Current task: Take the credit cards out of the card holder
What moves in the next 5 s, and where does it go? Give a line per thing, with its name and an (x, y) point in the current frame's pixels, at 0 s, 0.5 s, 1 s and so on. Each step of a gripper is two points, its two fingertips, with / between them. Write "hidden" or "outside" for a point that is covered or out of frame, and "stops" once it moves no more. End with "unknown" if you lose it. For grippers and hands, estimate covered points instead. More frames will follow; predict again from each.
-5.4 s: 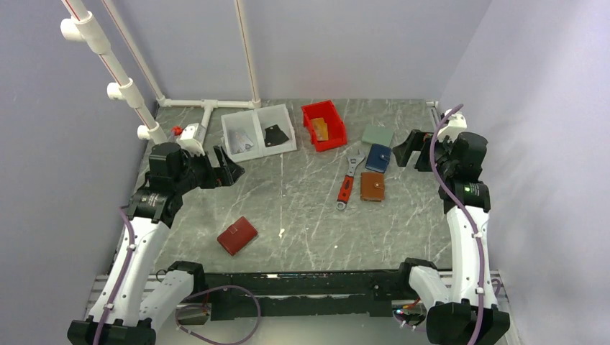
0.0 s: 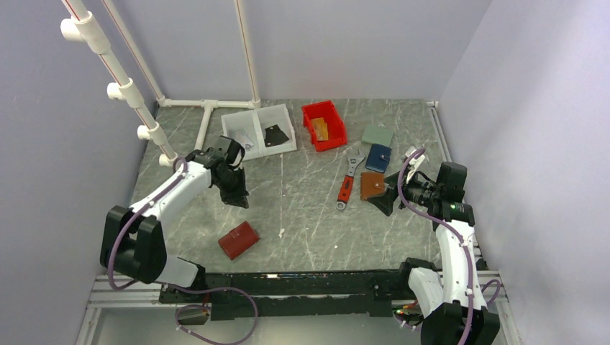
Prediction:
red card holder: (238, 240) (238, 240) (238, 240) (242, 232) (245, 224) (304, 201) (303, 207) (299, 217) stops
left gripper: (248, 207)/(244, 206) (256, 219)/(245, 221) (264, 231)/(245, 235) (263, 226)/(251, 228) (261, 221)/(256, 221) (300, 202)/(299, 197) (294, 210)/(293, 206) (277, 223)/(282, 216) (279, 208)/(264, 176) (279, 202)/(270, 169) (290, 213)/(296, 180)
right gripper: (388, 216)/(368, 200) (388, 216)/(368, 200) (388, 216)/(368, 200) (388, 217)/(367, 201) (388, 218)/(367, 202) (388, 219)/(367, 202) (388, 219)/(367, 202) (388, 219)/(367, 202) (379, 187)/(366, 206) (378, 186)/(367, 213) (379, 190)/(366, 215)

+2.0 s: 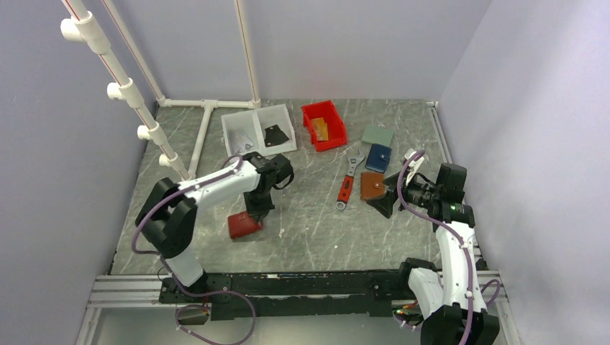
red card holder: (245, 224) (304, 201) (303, 208) (299, 217) stops
left gripper: (261, 221)/(256, 221) (300, 202)/(299, 198) (294, 210)/(293, 206) (277, 222)/(281, 215) (279, 208)/(264, 176) (279, 202)/(271, 170) (290, 213)/(296, 180) (296, 214)/(308, 191) (300, 215)/(308, 204) (302, 214)/(306, 212) (302, 213)/(306, 211)
right gripper: (388, 218)/(367, 202) (388, 219)/(367, 202) (388, 219)/(367, 202) (388, 218)/(367, 202) (379, 187)/(366, 206) (378, 186)/(367, 213) (379, 190)/(366, 216) (379, 192)/(366, 217) stops

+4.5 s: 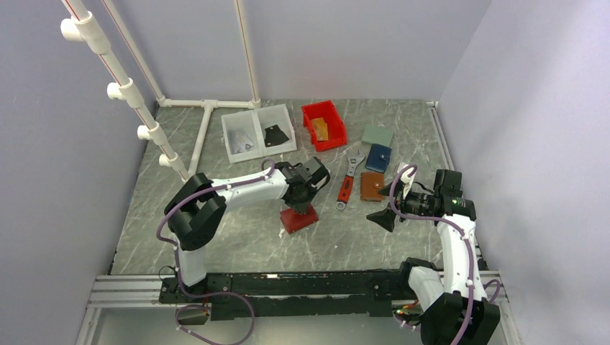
red card holder: (299, 217) (302, 221) (309, 225) (310, 224) (310, 224) (311, 222) (309, 219) (311, 227) (313, 226) (310, 222) (305, 222)
left gripper: (302, 213)/(306, 212) (302, 213)/(306, 211) (311, 211)/(314, 208) (313, 209)/(315, 206) (310, 207)/(313, 205) (306, 207)/(309, 204) (291, 209)/(294, 208) (289, 211)/(292, 210) (288, 209)/(290, 207) (277, 211)/(279, 209) (264, 220)/(269, 218)
right gripper: (379, 192)/(366, 217) (375, 193)/(364, 219) (360, 200)/(355, 228) (337, 211)/(339, 238) (325, 217)/(328, 231) (321, 217)/(324, 226) (314, 215)/(317, 221) (316, 226)/(319, 232) (332, 227)/(337, 240) (343, 222)/(348, 243) (346, 216)/(348, 241)

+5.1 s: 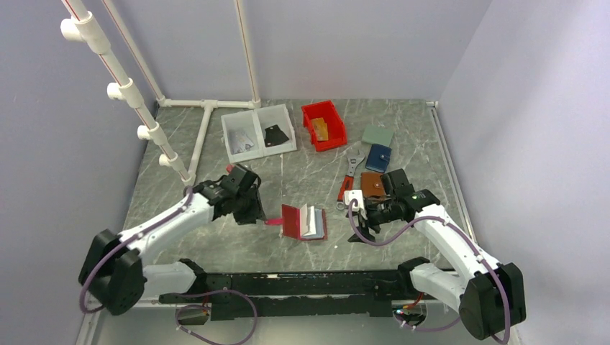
left gripper: (260, 223)/(266, 220) (288, 200)/(273, 166) (315, 213)/(320, 191) (304, 218)/(321, 216) (301, 219)/(320, 218) (303, 217)/(321, 217) (302, 218)/(321, 218) (302, 218)/(323, 218) (304, 217)/(324, 218) (298, 219)/(316, 219) (283, 223)/(293, 222)

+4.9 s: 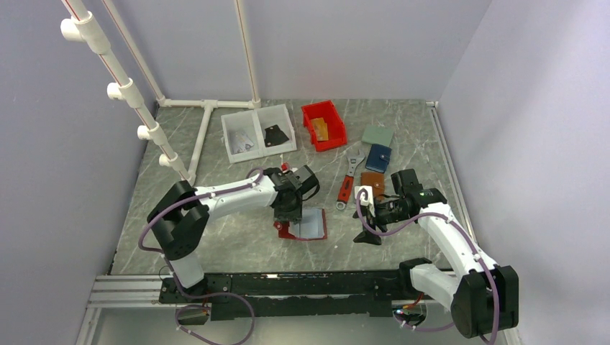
left gripper: (285, 223)/(295, 222) (278, 226)/(286, 225) (277, 230)/(285, 229) (278, 231)/(286, 230) (289, 223)/(290, 212) (307, 211)/(298, 186) (301, 220)/(302, 203) (296, 229)/(306, 220) (296, 231)/(309, 225) stops
right gripper: (353, 215)/(354, 240) (343, 218)/(343, 236) (332, 213)/(327, 220) (322, 215)/(318, 221) stops

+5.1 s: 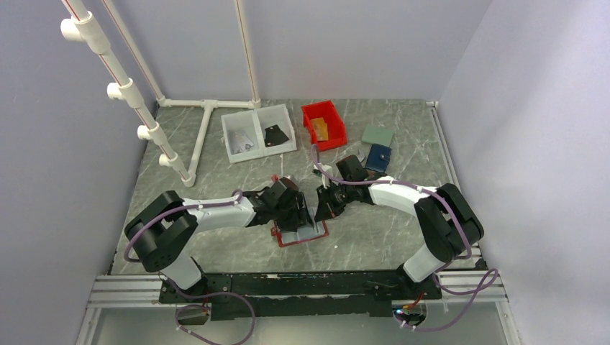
left gripper: (298, 231)/(312, 224) (298, 231)/(311, 226) (299, 232)/(311, 226) (299, 232)/(312, 224) (299, 232)/(312, 225) (297, 232)/(310, 226) (296, 233)/(309, 226) (295, 233)/(308, 225) (292, 233)/(306, 224) (289, 234)/(303, 223) (285, 234)/(300, 222)
right gripper: (318, 216)/(315, 221) (318, 216)/(315, 221) (318, 219)/(314, 224) (317, 224)/(313, 230) (316, 226)/(312, 233) (315, 227)/(311, 233) (314, 227)/(310, 233) (314, 225)/(310, 232) (312, 226)/(308, 233) (310, 227)/(306, 234) (308, 227)/(304, 235)

